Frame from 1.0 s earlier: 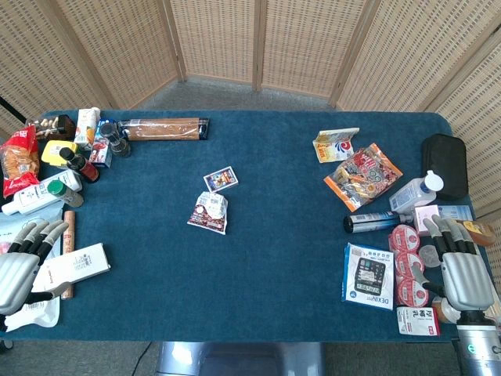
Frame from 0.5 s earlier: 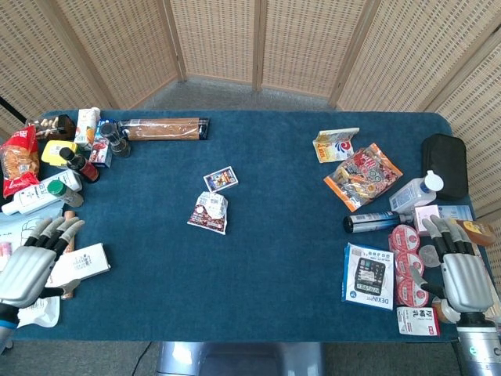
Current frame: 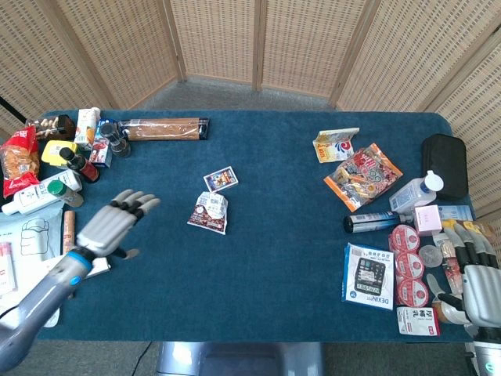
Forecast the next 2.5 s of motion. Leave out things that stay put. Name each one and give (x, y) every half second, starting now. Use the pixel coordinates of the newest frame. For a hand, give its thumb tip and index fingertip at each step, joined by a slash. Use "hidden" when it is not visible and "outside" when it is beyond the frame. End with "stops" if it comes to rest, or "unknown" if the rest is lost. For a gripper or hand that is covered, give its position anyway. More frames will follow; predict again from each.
dark red and white snack pouch: (209, 213) (209, 213) (209, 213) (204, 225) (196, 215) (183, 179)
small card box: (221, 179) (221, 179) (221, 179) (216, 188) (207, 202) (207, 202)
left robot hand: (139, 251)/(160, 201) (189, 235)/(214, 192) (210, 234)/(235, 195) (204, 231)/(215, 213) (196, 219)/(202, 201) (188, 186)/(180, 163)
right robot hand: (428, 275)/(445, 228) (450, 281)/(475, 234) (461, 282)/(490, 237) (459, 282)/(490, 237) (452, 278)/(481, 233) (438, 277)/(465, 233)

